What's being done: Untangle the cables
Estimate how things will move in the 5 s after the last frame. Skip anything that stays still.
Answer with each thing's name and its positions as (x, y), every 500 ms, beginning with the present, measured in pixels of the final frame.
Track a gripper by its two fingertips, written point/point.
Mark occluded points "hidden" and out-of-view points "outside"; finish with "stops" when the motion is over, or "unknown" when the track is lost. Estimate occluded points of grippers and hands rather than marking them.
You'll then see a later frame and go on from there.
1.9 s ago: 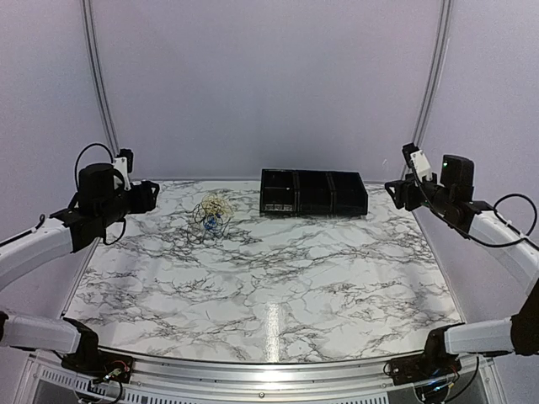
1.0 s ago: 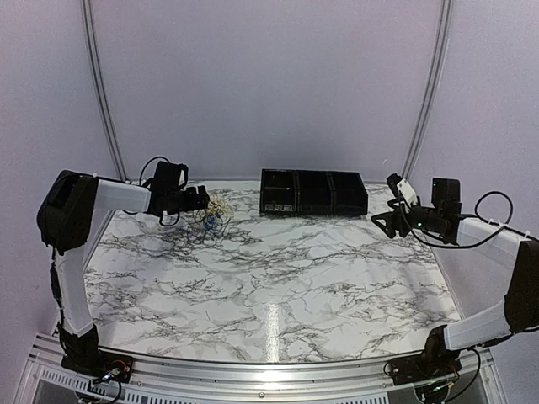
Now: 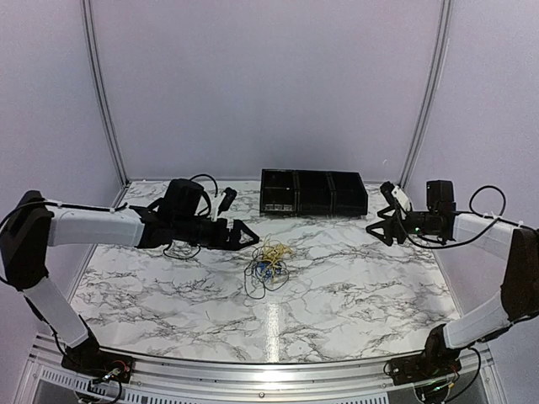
blue cable: (264, 270) (264, 270) (264, 270) (264, 270) (264, 270) (264, 270) (264, 270) (264, 270) (266, 272) (270, 277) (269, 281)
black cable: (264, 276) (264, 276) (264, 276) (264, 276) (264, 276) (264, 276) (264, 276) (263, 276) (262, 277) (263, 280) (257, 288)
yellow cable: (273, 253) (273, 253) (273, 253) (273, 253) (273, 253) (273, 253) (273, 253) (273, 248) (277, 242) (282, 232) (306, 203)
yellow cable: (272, 257) (272, 257) (272, 257) (272, 257) (272, 257) (272, 257) (272, 257) (272, 256) (276, 258) (282, 267) (277, 268)
white cable with black end: (268, 258) (268, 258) (268, 258) (268, 258) (268, 258) (268, 258) (268, 258) (268, 258) (271, 260) (277, 269) (273, 272)
robot's left gripper: (236, 240)/(257, 240) (200, 200)/(230, 206) (205, 200)/(225, 206) (220, 212)/(241, 216) (219, 212)/(240, 216) (219, 212)/(240, 215) (219, 213)/(240, 216) (230, 219)/(250, 225) (248, 239)/(269, 247) (285, 236)/(296, 242) (279, 258)/(289, 263)
robot's right gripper: (367, 229)/(378, 214) (343, 209)/(351, 190) (301, 215)/(303, 207) (282, 241)/(285, 233) (278, 244)/(281, 238) (275, 243)/(277, 239) (276, 243)/(276, 243) (277, 220)/(277, 220) (279, 208)/(279, 208) (281, 170)/(281, 170) (351, 77)/(351, 77)

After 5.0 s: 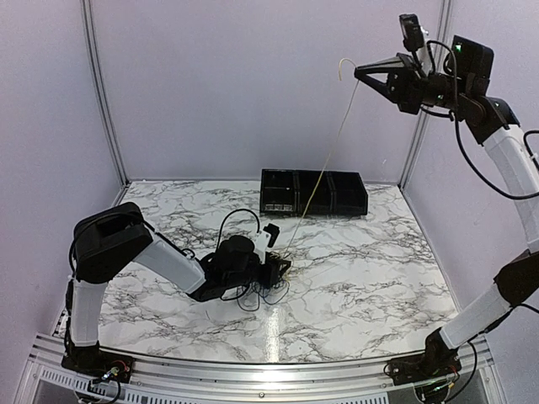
blue cable: (269, 282) (267, 284) (263, 286) (259, 288) (258, 289) (258, 289) (258, 289) (258, 289) (259, 292) (258, 295) (258, 296)
black cable: (257, 289) (256, 292) (254, 294) (252, 296) (252, 296) (252, 296) (252, 296) (252, 296) (251, 298) stops
yellow cable: (308, 200) (334, 175) (313, 214) (292, 253) (281, 271) (279, 271) (279, 272) (278, 268) (288, 206) (306, 157) (310, 130)
yellow cable: (276, 268) (275, 265) (269, 267) (263, 268) (263, 268) (264, 269) (264, 270) (264, 272) (267, 274) (267, 277) (266, 278)
white cable with black end: (273, 272) (271, 272) (267, 273) (263, 273) (261, 274) (261, 274) (261, 274) (261, 274) (264, 277) stops
robot's left gripper: (278, 259)/(288, 264) (273, 265)/(284, 271) (261, 264)/(272, 269) (248, 269)/(260, 275) (247, 269)/(259, 275) (242, 268)/(256, 274) (235, 268)/(249, 274) (253, 251)/(269, 256) (257, 263)/(270, 265) (256, 263)/(270, 265) (252, 255)/(268, 258)
robot's right gripper: (356, 72)/(356, 72) (416, 31)/(416, 31) (406, 110)/(406, 110) (379, 242)/(387, 225) (322, 255)/(325, 236) (282, 246)/(285, 229) (273, 250)/(273, 242) (269, 234)/(269, 234) (280, 179)/(280, 178) (332, 92)/(332, 92) (333, 58)/(334, 58)

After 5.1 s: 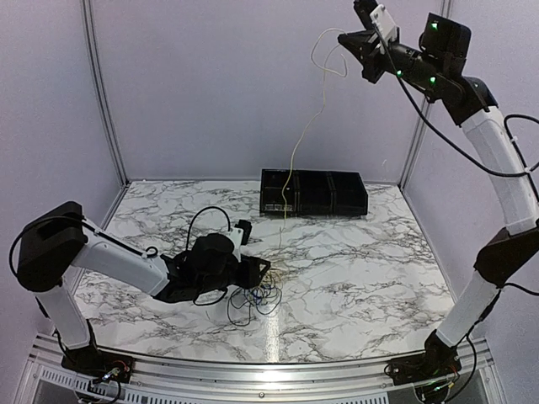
yellow cable: (312, 122) (349, 82) (387, 44) (326, 87) (312, 148) (301, 158) (289, 168) (281, 177) (282, 166) (282, 161) (281, 180)
robot's left gripper: (254, 262)/(269, 265) (266, 277)/(277, 280) (261, 277)/(274, 280) (248, 232)/(265, 239) (188, 221)/(218, 232) (145, 229)/(172, 238) (148, 229)/(174, 239) (149, 230)/(175, 240) (152, 232)/(177, 242) stops
robot's right gripper: (339, 39)/(339, 39) (358, 17)/(359, 17) outside (349, 35)/(350, 35) (314, 99)/(314, 98) (299, 114)/(299, 114) (292, 126)/(292, 126) (292, 143)/(292, 142) (296, 114)/(296, 114) (297, 110)/(298, 110) (293, 148)/(293, 147)

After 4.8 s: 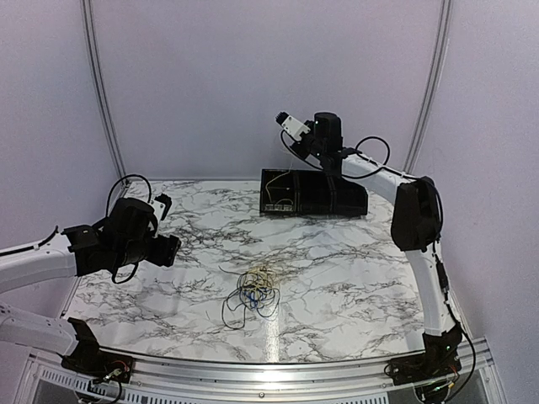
yellow cable: (282, 177) (278, 184) (275, 193) (278, 196) stops
robot's left gripper: (154, 234)/(179, 244) (156, 236)/(181, 246) (157, 238)/(182, 248) (159, 239)/(184, 249) (162, 240)/(186, 251) (186, 252)/(203, 260) (229, 275)/(251, 283) (249, 258)/(271, 265) (254, 260)/(275, 266) (255, 263)/(275, 268) (256, 265)/(275, 270)
robot's right gripper: (295, 132)/(295, 132) (289, 158)/(289, 158) (286, 179)/(286, 178) (286, 182)/(292, 175) (296, 185)/(305, 169) (309, 218)/(314, 203) (299, 266)/(301, 250) (290, 270)/(296, 255) (289, 272)/(294, 265) (283, 267)/(284, 265) (282, 257)/(282, 257)

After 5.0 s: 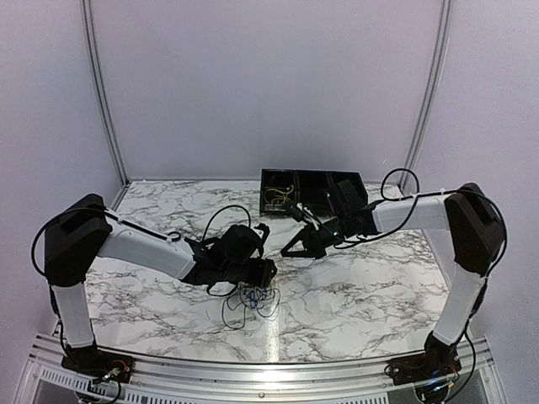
blue cable: (254, 299) (251, 299) (239, 300) (236, 301) (238, 301) (238, 301) (239, 301) (241, 296) (243, 291) stops
black cable: (246, 300) (243, 301) (232, 304) (230, 305) (232, 305) (232, 305) (232, 304) (232, 300) (232, 294) (231, 294) (228, 294)
yellow cable: (260, 283) (268, 261) (265, 255) (247, 279) (248, 282) (246, 286) (243, 284) (238, 273) (234, 260) (228, 257) (220, 232)
white cable with black end: (259, 281) (259, 277) (250, 275) (245, 278) (246, 281) (245, 281) (242, 275) (240, 254) (238, 232) (233, 216) (218, 172)
robot's left gripper: (257, 266)/(275, 271) (257, 276)/(269, 279) (244, 275)/(253, 277) (239, 276)/(246, 278) (245, 279)/(257, 284) (221, 261)/(245, 263) (237, 259)/(246, 259) (242, 244)/(242, 244) (239, 206)/(239, 206) (235, 205)/(235, 205) (208, 159)/(208, 159)
robot's right gripper: (282, 253)/(282, 253) (308, 184)/(308, 184) (356, 157)/(356, 157) (341, 264)/(346, 244) (290, 251)/(291, 235) (282, 256)/(284, 243) (288, 256)/(289, 241) (274, 263)/(276, 246) (252, 243)/(253, 221) (239, 251)/(239, 250) (240, 274)/(240, 274)

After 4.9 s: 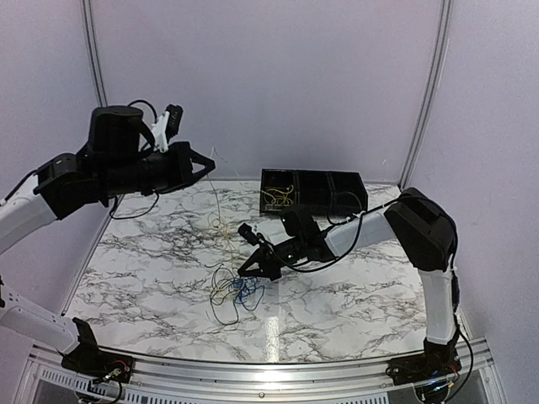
black cable: (228, 294) (226, 293) (225, 292) (227, 294) (227, 294) (227, 294) (227, 294) (227, 294) (227, 294) (222, 295) (217, 295)
yellow cable: (222, 236) (197, 202) (181, 196) (215, 275) (219, 275) (220, 274) (221, 273) (222, 268) (247, 203) (255, 165) (275, 191)
white cable with black end: (221, 178) (190, 125) (173, 111) (212, 214) (221, 205) (222, 201) (212, 215) (226, 210) (238, 160) (276, 114) (266, 142)
robot's left gripper: (212, 165)/(212, 164) (169, 108)/(170, 108) (145, 80)/(145, 80) (207, 203)/(207, 203) (216, 186)/(216, 186) (216, 183)/(216, 183) (199, 233)/(213, 233) (223, 243)/(236, 246) (253, 262)/(258, 264) (241, 287)/(245, 288) (224, 258)/(236, 262)
robot's right gripper: (240, 273)/(240, 273) (236, 265)/(236, 265) (250, 273)/(253, 267) (262, 226)/(260, 210) (231, 255)/(230, 239) (217, 239)/(217, 239) (224, 228)/(224, 228) (227, 221)/(227, 221) (233, 166)/(233, 166) (272, 110)/(272, 110) (270, 148)/(270, 148)

